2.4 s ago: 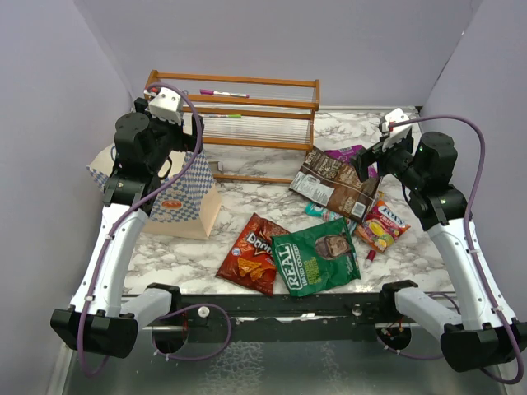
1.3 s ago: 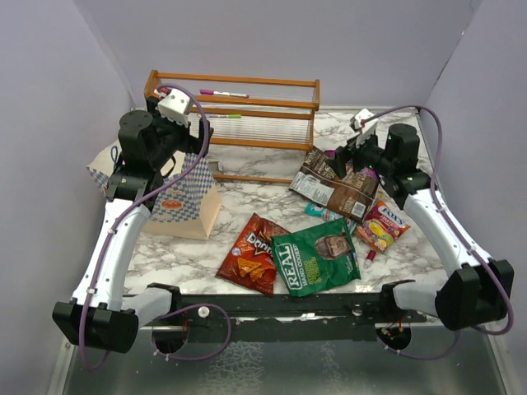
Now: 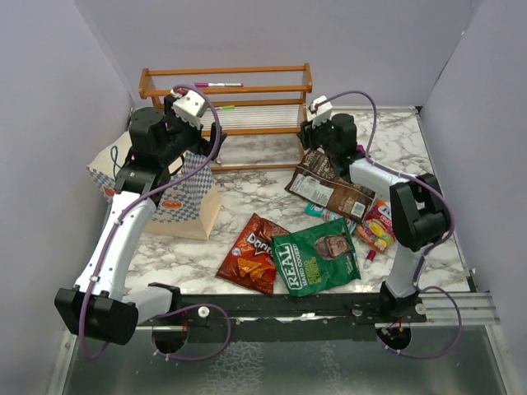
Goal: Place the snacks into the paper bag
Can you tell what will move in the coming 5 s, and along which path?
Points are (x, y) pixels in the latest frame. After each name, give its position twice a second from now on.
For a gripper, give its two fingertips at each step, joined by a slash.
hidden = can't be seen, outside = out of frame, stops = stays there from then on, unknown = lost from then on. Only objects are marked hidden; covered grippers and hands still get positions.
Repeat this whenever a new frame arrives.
brown snack bag: (331, 184) (331, 184) (331, 184) (331, 184) (330, 184) (329, 184) (324, 184) (331, 170) (304, 184) (295, 190) (297, 194)
robot's left gripper: (198, 115)/(227, 133) (203, 122)/(231, 142) (220, 129)/(244, 152) (235, 134)/(257, 160) (241, 141)/(261, 167) (244, 144)/(263, 170) (246, 145)/(265, 172) (262, 147)/(275, 176) (286, 155)/(288, 188) (294, 164)/(289, 196) (306, 176)/(303, 198)
robot's right gripper: (297, 132)/(308, 127) (298, 136)/(315, 125) (340, 153)/(361, 143) (371, 178)/(391, 173) (362, 187)/(380, 185) (362, 186)/(375, 186) (364, 176)/(365, 176) (364, 156)/(364, 155) (331, 171)/(331, 170) (323, 175)/(323, 173) (325, 177)/(325, 175)

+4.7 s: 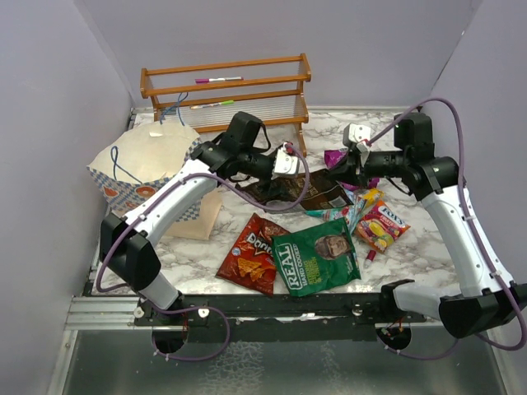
brown snack bag: (296, 191) (298, 196) (296, 195) (285, 178) (251, 136) (200, 91) (166, 92) (158, 108) (161, 135) (173, 146) (192, 150)
blue checkered paper bag: (161, 184) (161, 184) (161, 184) (161, 184) (161, 184) (161, 184) (161, 184) (161, 184) (161, 184) (167, 182) (176, 180)
robot's left gripper: (299, 173)/(294, 198) (310, 174)/(307, 196) (313, 185)/(313, 187) (303, 175)/(304, 176) (271, 104)/(271, 105) (198, 54)/(199, 55) (143, 53)/(144, 54) (161, 79)/(162, 79) (166, 108)/(167, 109) (173, 136)/(173, 136) (200, 133)/(200, 134)
robot's right gripper: (324, 175)/(325, 174) (324, 178)/(325, 176) (324, 181)/(324, 180) (329, 194)/(339, 166) (338, 195)/(353, 164) (337, 196)/(351, 166) (336, 199)/(349, 169) stops

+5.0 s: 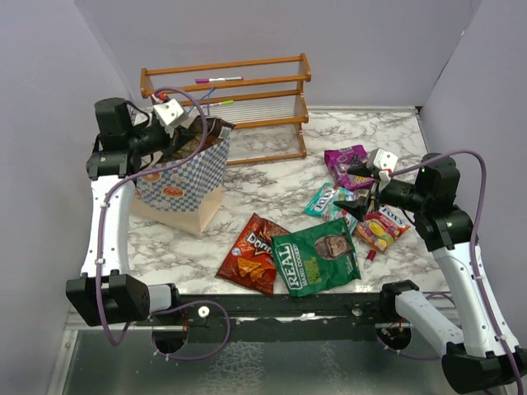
brown snack bag: (191, 151) (207, 144) (171, 155) (174, 162) (173, 169) (168, 170) (166, 172) (159, 189) (168, 186) (208, 169) (205, 170)
blue checkered paper bag: (175, 179) (193, 186) (171, 193) (171, 196) (166, 202) (158, 210) (155, 213) (147, 226) (153, 224) (182, 214) (182, 219)
robot's left gripper: (195, 133)/(196, 133) (206, 123)/(207, 123) (176, 124)/(177, 124) (184, 134)/(184, 135) (178, 142)/(178, 142) (168, 135)/(169, 136) (165, 135)/(165, 136) (156, 156)/(157, 157) (173, 171)/(174, 171) (212, 153)/(212, 154) (206, 155)/(207, 155)
robot's right gripper: (334, 201)/(347, 171) (334, 201)/(346, 171) (333, 200)/(346, 171) (333, 200)/(345, 171) (333, 200)/(345, 171) (333, 200)/(345, 171) (330, 201)/(340, 173) (327, 200)/(336, 173) (320, 198)/(326, 171) (307, 190)/(311, 164) (293, 197)/(295, 172)

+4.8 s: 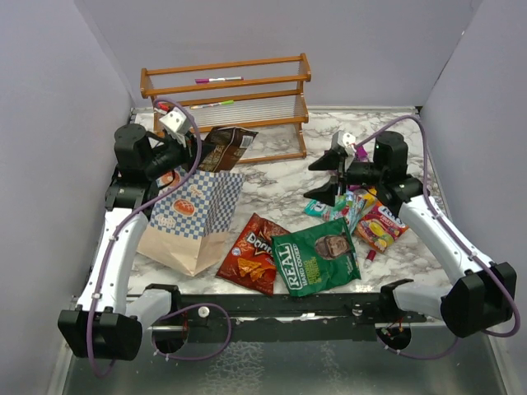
brown snack bag: (210, 161) (198, 183) (192, 186) (187, 185) (182, 184) (177, 184) (172, 184) (167, 187) (160, 193) (151, 207) hidden
blue checkered paper bag: (186, 214) (175, 226) (167, 229) (164, 228) (160, 227) (156, 225) (152, 226) (150, 229) (146, 232) (141, 237) (145, 231)
robot's left gripper: (214, 145)/(215, 145) (199, 166)/(200, 166) (193, 169)/(193, 169) (187, 167)/(188, 167) (184, 166)/(184, 167) (180, 166)/(181, 166) (177, 166)/(178, 167) (177, 170)/(178, 171) (153, 174)/(153, 174) (141, 190)/(142, 190) (132, 195)/(145, 197)
robot's right gripper: (303, 194)/(307, 168) (257, 203)/(258, 178) (224, 212)/(224, 195) (214, 218)/(214, 205) (203, 216)/(206, 200) (198, 217)/(206, 200) (196, 207)/(199, 202) (199, 202)/(200, 200) (216, 190)/(217, 183) (223, 197)/(224, 189) (225, 196)/(226, 188)

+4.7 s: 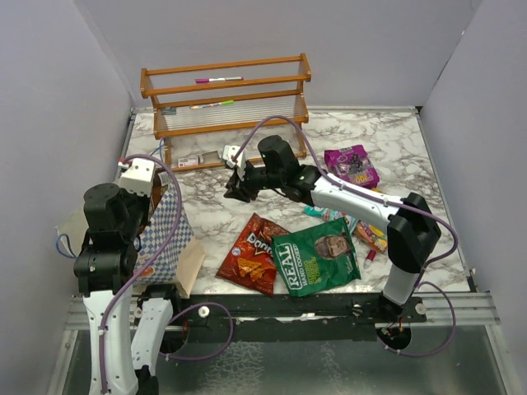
brown snack bag: (147, 212) hidden hidden hidden hidden hidden hidden hidden hidden hidden (220, 198)
blue checkered paper bag: (138, 239) (150, 226) (164, 207) (170, 204) (173, 200) (171, 197) (171, 197) (174, 195) (189, 193) (200, 195) (206, 215)
robot's left gripper: (138, 195)/(141, 196) (132, 188)/(151, 192) (154, 164)/(173, 170) (166, 143)/(185, 150) (179, 134)/(198, 140) (181, 129)/(197, 134) (192, 129)/(193, 129) (200, 115)/(200, 115) (215, 116)/(216, 117) (227, 124)/(228, 125) (226, 165)/(226, 166)
robot's right gripper: (224, 196)/(225, 188) (227, 197)/(228, 188) (231, 200)/(233, 189) (237, 198)/(240, 183) (259, 191)/(264, 176) (267, 195)/(272, 180) (274, 195)/(280, 180) (277, 196)/(285, 177) (277, 196)/(289, 176) (284, 186)/(299, 168) (270, 176)/(285, 156)

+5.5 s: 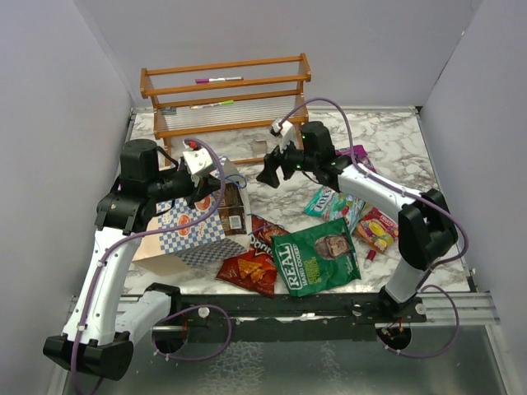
brown snack bag: (214, 214) (214, 214) (215, 214) (216, 211) (223, 202) (229, 194) (233, 189) (236, 186) (237, 182) (234, 178) (235, 179)
blue checkered paper bag: (192, 220) (192, 219) (193, 219) (194, 215) (201, 202) (208, 189) (213, 185) (214, 183) (213, 182) (206, 184) (209, 185)
robot's left gripper: (223, 183)/(224, 184) (224, 180)/(225, 181) (224, 180)/(225, 180) (221, 176)/(221, 176) (201, 157)/(201, 157) (194, 141)/(195, 142) (188, 134)/(188, 134) (176, 133)/(177, 133) (173, 130)/(173, 131) (164, 130)/(173, 132) (154, 132)/(178, 140)
robot's right gripper: (256, 178)/(269, 162) (252, 204)/(262, 194) (246, 206)/(251, 201) (243, 205)/(243, 204) (248, 183)/(248, 182) (255, 179)/(255, 179) (255, 169)/(256, 168) (256, 163)/(256, 162) (253, 160)/(253, 159) (244, 153)/(245, 152) (238, 155)/(239, 154)

